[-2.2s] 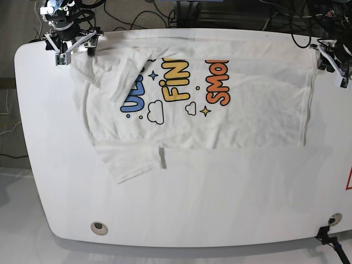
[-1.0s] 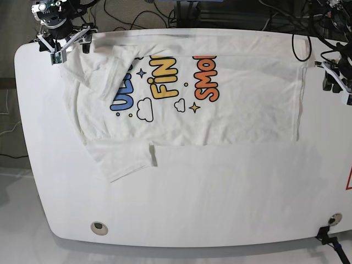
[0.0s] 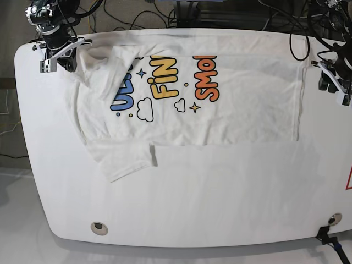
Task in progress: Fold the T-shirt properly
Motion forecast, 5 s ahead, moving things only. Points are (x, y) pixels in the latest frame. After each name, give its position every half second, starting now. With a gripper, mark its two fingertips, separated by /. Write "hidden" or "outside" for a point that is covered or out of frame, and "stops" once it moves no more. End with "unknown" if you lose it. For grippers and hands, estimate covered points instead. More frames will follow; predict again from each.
robot's left gripper: (328, 93)/(321, 91) (325, 91)/(318, 89) (325, 95)/(317, 93) (324, 126)/(307, 121) (315, 138)/(299, 135) (312, 148)/(298, 146) (307, 146)/(293, 145) (298, 145)/(285, 145) (290, 143)/(282, 143) (287, 142)/(286, 142) (291, 134)/(291, 134)
robot's right gripper: (71, 72)/(71, 72) (75, 70)/(75, 70) (69, 87)/(68, 87) (83, 115)/(70, 116) (89, 145)/(71, 146) (90, 148)/(74, 147) (98, 147)/(82, 146) (102, 146)/(89, 146) (101, 145)/(92, 145) (97, 146)/(95, 146) (84, 146)/(82, 146)

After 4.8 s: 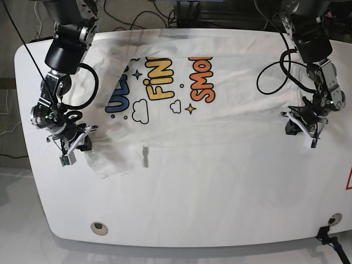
white printed T-shirt: (178, 91) (179, 83) (182, 70) (183, 63) (183, 61) (183, 62) (183, 62) (183, 62) (183, 68) (183, 82) (182, 92)
robot's left gripper: (289, 134)/(289, 134) (294, 128)/(293, 127) (309, 102)/(308, 102) (308, 77)/(307, 77) (310, 85)/(298, 80) (317, 110)/(304, 104) (276, 86)/(267, 80) (264, 77)/(264, 77) (262, 74)/(262, 74) (266, 99)/(266, 99) (268, 102)/(268, 102)
robot's right gripper: (89, 147)/(88, 147) (81, 131)/(79, 131) (78, 110)/(77, 110) (82, 86)/(81, 87) (92, 76)/(74, 83) (90, 89)/(69, 96) (114, 83)/(97, 90) (109, 80)/(109, 80) (112, 76)/(112, 76) (111, 97)/(111, 97) (109, 101)/(109, 101)

